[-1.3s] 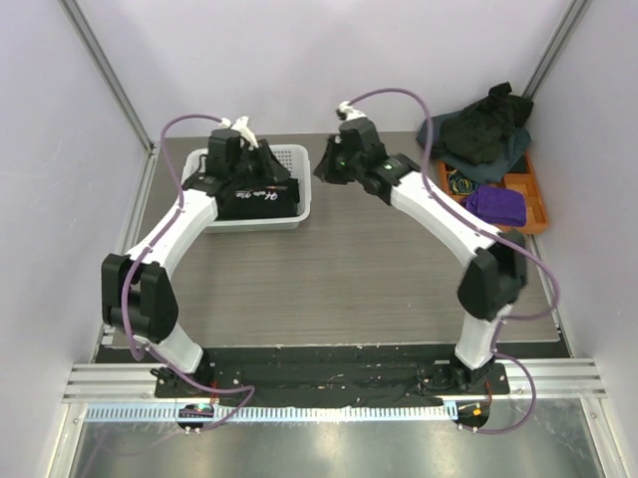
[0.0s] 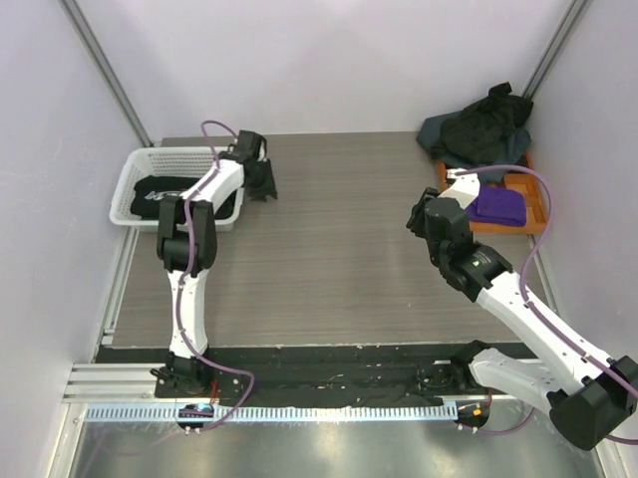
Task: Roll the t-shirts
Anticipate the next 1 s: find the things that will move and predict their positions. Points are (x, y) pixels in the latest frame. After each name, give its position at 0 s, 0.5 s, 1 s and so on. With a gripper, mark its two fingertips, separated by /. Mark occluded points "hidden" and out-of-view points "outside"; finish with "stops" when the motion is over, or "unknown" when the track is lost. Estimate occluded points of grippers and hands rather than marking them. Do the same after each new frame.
robot's left gripper: (269, 200)/(278, 197) (264, 196)/(289, 189) (254, 244)/(284, 239)
robot's right gripper: (415, 207)/(429, 211) (406, 219)/(437, 227) (415, 249)/(444, 259)

